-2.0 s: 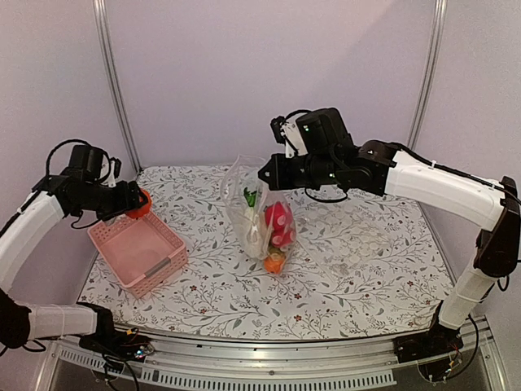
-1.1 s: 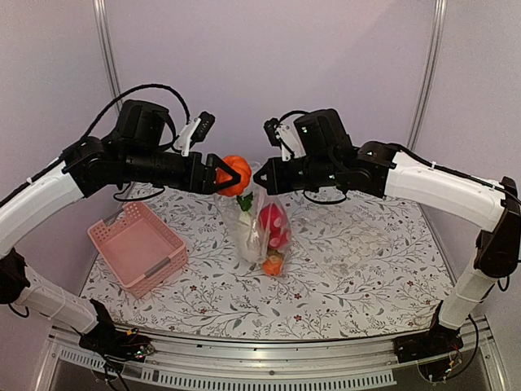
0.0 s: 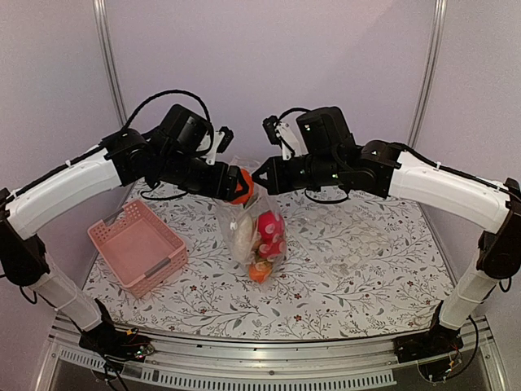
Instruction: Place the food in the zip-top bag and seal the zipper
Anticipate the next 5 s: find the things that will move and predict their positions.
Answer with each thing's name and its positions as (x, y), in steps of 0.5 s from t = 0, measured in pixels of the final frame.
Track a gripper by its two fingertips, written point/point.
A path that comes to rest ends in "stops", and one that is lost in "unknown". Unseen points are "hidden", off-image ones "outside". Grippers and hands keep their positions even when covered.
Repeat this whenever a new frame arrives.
orange toy pumpkin: (238, 186) (244, 222) (248, 245) (249, 239) (249, 234) (250, 232) (258, 233) (267, 239) (261, 251) (255, 255) (254, 255)
clear zip-top bag: (251, 219) (252, 220) (252, 218) (255, 213) (260, 211) (261, 210) (267, 214) (273, 220) (268, 226) (262, 230) (261, 230)
red toy pepper: (271, 234) (272, 233) (272, 232) (274, 230) (276, 228) (277, 227) (280, 230) (283, 237) (281, 249) (277, 254) (276, 255)
white toy radish with green leaves: (243, 232) (244, 230) (245, 226) (248, 221) (253, 216) (254, 215) (260, 215) (265, 217) (262, 224) (258, 227) (257, 227)
robot's left gripper: (221, 186)/(246, 190) (222, 187)/(252, 193) (220, 172)/(249, 175) (214, 194)/(243, 194) (230, 216)/(259, 220) (237, 214)/(260, 217) (252, 208)/(254, 209) (257, 208)/(258, 209) (240, 212)/(241, 214) (230, 213)/(231, 214) (228, 216)/(229, 217)
robot's right gripper: (253, 178)/(253, 178) (254, 178)/(254, 178) (256, 176)/(256, 176) (262, 171)/(262, 171) (269, 168)/(269, 168) (270, 168)/(270, 168) (267, 170)/(276, 169) (294, 150)/(321, 151) (294, 166)/(311, 167) (286, 165)/(299, 168) (287, 160)/(297, 166)

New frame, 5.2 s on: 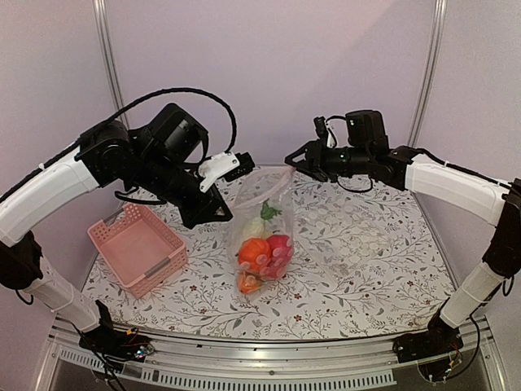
orange toy pumpkin: (254, 255) (252, 255) (246, 256) (239, 258) (231, 262) (230, 262) (230, 262) (230, 262) (230, 261) (233, 261) (245, 256)
clear zip-top bag: (261, 230) (260, 230) (257, 229) (252, 230) (245, 233) (244, 234) (244, 234) (244, 233) (243, 232) (246, 231) (256, 226)
red toy pepper: (276, 255) (274, 257) (270, 260) (264, 265) (256, 269) (255, 270) (255, 270) (255, 269) (255, 269) (257, 268) (270, 264)
white toy radish with green leaves: (257, 227) (256, 227) (254, 228) (249, 230) (242, 233) (241, 233) (241, 233) (241, 232) (241, 232) (244, 232) (258, 231)
robot's left gripper: (228, 215)/(229, 217) (227, 215)/(228, 217) (225, 213)/(226, 214) (220, 206)/(221, 208) (209, 209)/(210, 210) (207, 208)/(208, 210) (207, 208)/(208, 210) (207, 208)/(208, 210) (207, 209)/(208, 210) (204, 206)/(205, 208) (207, 199)/(208, 200)
robot's right gripper: (287, 161)/(294, 166) (285, 163)/(287, 165) (285, 163)/(285, 163) (303, 151)/(306, 152) (302, 189)/(310, 183) (293, 200)/(298, 195) (293, 199)/(296, 197) (292, 195)/(295, 191) (291, 192)/(293, 189) (292, 185)/(292, 185) (314, 155)/(314, 155)

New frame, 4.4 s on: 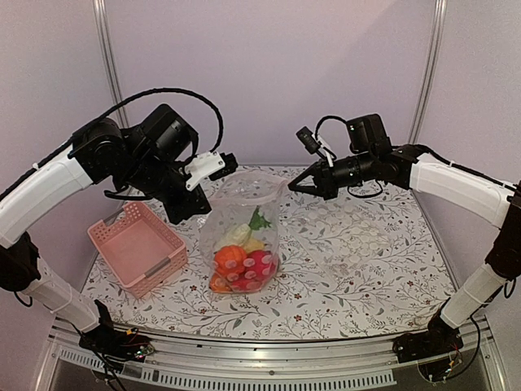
orange toy pumpkin: (230, 261) (243, 257) (254, 253) (253, 253) (253, 253) (253, 253) (254, 253) (254, 256) (254, 260) (254, 264) (253, 266)
clear zip-top bag: (243, 231) (254, 227) (264, 223) (264, 224) (264, 223) (264, 223) (267, 225) (270, 228) (272, 233) (270, 236) (269, 238)
red toy pepper: (255, 269) (267, 265) (279, 262) (277, 263) (278, 263) (278, 263) (279, 264) (280, 265) (279, 268) stops
white toy radish with green leaves: (241, 232) (255, 231) (268, 230) (266, 230) (266, 230) (266, 230) (267, 230) (268, 232) (268, 236) (268, 239) (268, 241)
robot's left gripper: (206, 208)/(207, 210) (203, 198)/(204, 200) (217, 203)/(219, 205) (197, 197)/(213, 219) (196, 200)/(206, 210) (205, 205)/(206, 207) (210, 207)/(210, 207) (219, 209)/(219, 209) (217, 221)/(217, 221) (218, 224)/(218, 224) (218, 225)/(218, 225)
robot's right gripper: (291, 187)/(291, 187) (312, 157)/(312, 157) (315, 177)/(315, 177) (315, 178)/(315, 178) (315, 177)/(315, 177) (315, 177)/(315, 177) (311, 178)/(322, 172) (294, 161)/(306, 143) (239, 212)/(243, 191) (227, 227)/(229, 212) (223, 224)/(223, 217)

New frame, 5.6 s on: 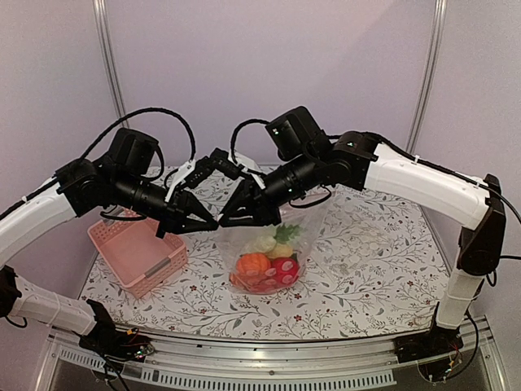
orange toy pumpkin: (252, 267) (251, 268) (249, 267) (247, 264) (246, 261) (243, 259) (241, 258) (238, 256) (234, 254) (232, 252) (228, 251)
clear zip-top bag: (269, 240) (271, 242) (271, 244) (272, 246) (271, 246) (269, 245) (265, 243) (261, 240) (257, 238) (254, 237) (250, 236)
red toy pepper: (278, 273) (278, 274) (277, 275) (274, 276) (272, 276) (270, 275) (267, 274) (263, 273) (259, 271) (257, 270) (253, 269)
white toy radish with green leaves: (267, 243) (268, 244) (267, 244) (267, 244) (267, 243) (265, 242) (263, 241) (261, 239) (257, 237) (254, 235) (251, 234)
robot's left gripper: (217, 225)/(217, 225) (217, 224)/(217, 224) (214, 218)/(214, 218) (212, 213)/(212, 213) (211, 210)/(211, 210) (208, 205)/(208, 205) (205, 202)/(205, 202) (202, 198)/(202, 198) (199, 194)/(199, 194) (196, 191)/(196, 191) (194, 190)/(194, 190)
robot's right gripper: (221, 225)/(221, 219) (220, 222)/(221, 220) (218, 216)/(219, 215) (221, 212)/(221, 211) (224, 210)/(224, 209) (229, 209)/(230, 207) (234, 209)/(234, 208) (237, 209)/(238, 207) (242, 208)/(242, 207) (245, 208)/(245, 206) (250, 207)/(250, 206)

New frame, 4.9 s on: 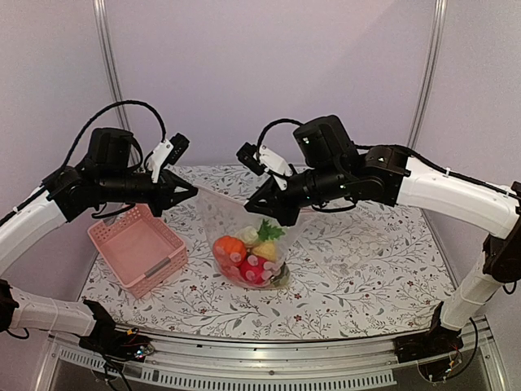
orange toy pumpkin: (229, 251) (226, 248) (221, 246) (217, 244) (213, 242) (210, 240) (208, 239) (208, 239) (207, 241) stops
clear zip-top bag: (251, 236) (248, 234) (243, 232) (239, 230) (236, 228) (233, 227) (231, 226) (231, 226) (231, 229) (230, 233) (229, 234)
red toy pepper: (253, 269) (249, 267) (243, 265) (238, 263) (234, 261) (231, 260) (229, 259) (229, 258) (228, 261) stops
white toy radish with green leaves: (252, 235) (249, 233) (245, 231) (241, 230) (238, 228) (234, 227) (232, 226) (232, 226) (231, 228) (229, 231) (228, 232)
robot's left gripper: (195, 190)/(195, 190) (192, 187)/(192, 187) (189, 184)/(189, 184) (186, 181)/(186, 181) (182, 179)/(182, 179) (179, 177)/(179, 177) (178, 176)/(178, 176) (177, 175)/(177, 175) (188, 181)/(189, 181) (182, 174)/(198, 190) (174, 162)/(192, 171)
robot's right gripper: (248, 208)/(249, 206) (255, 206)/(255, 204) (261, 204)/(262, 203) (268, 202)/(269, 201) (271, 202)/(272, 201) (276, 202)/(277, 201) (279, 202)/(280, 201) (282, 203)/(282, 201) (278, 215)/(291, 197) (277, 211)/(298, 186) (285, 183)/(310, 167)

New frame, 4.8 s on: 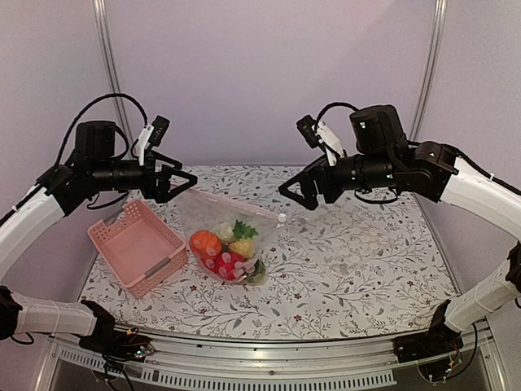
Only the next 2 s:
robot's left gripper: (181, 167)/(196, 180) (142, 156)/(166, 152) (101, 185)/(126, 172) (89, 201)/(116, 190) (93, 209)/(120, 200)
robot's right gripper: (281, 191)/(305, 172) (310, 170)/(337, 166) (365, 183)/(391, 188) (398, 185)/(423, 192) (404, 193)/(430, 199)

